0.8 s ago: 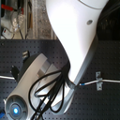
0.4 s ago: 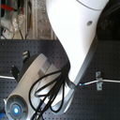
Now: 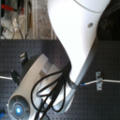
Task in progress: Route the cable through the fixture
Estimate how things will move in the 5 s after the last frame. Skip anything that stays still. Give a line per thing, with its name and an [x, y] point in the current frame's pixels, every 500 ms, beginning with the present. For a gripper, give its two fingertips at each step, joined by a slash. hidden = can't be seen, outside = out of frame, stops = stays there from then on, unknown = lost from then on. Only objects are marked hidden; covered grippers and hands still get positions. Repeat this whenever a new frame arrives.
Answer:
robot's right gripper: [41, 83]/[41, 82] [36, 80]/[36, 78] [32, 82]/[32, 81] [29, 82]/[29, 81] [30, 81]/[30, 80] [31, 81]/[31, 80] [32, 80]/[32, 79] [32, 80]/[31, 79] [31, 80]/[31, 79] [31, 79]/[31, 78] [32, 79]/[32, 78]

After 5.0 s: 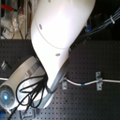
robot's right gripper: [32, 79]/[32, 78] [32, 81]/[32, 79] [32, 80]/[32, 79] [32, 80]/[32, 78] [32, 79]/[32, 78] [29, 77]/[30, 76] [27, 76]/[27, 75] [26, 75]/[26, 74] [26, 74]/[26, 73] [26, 73]/[27, 72] [27, 72]/[28, 71]

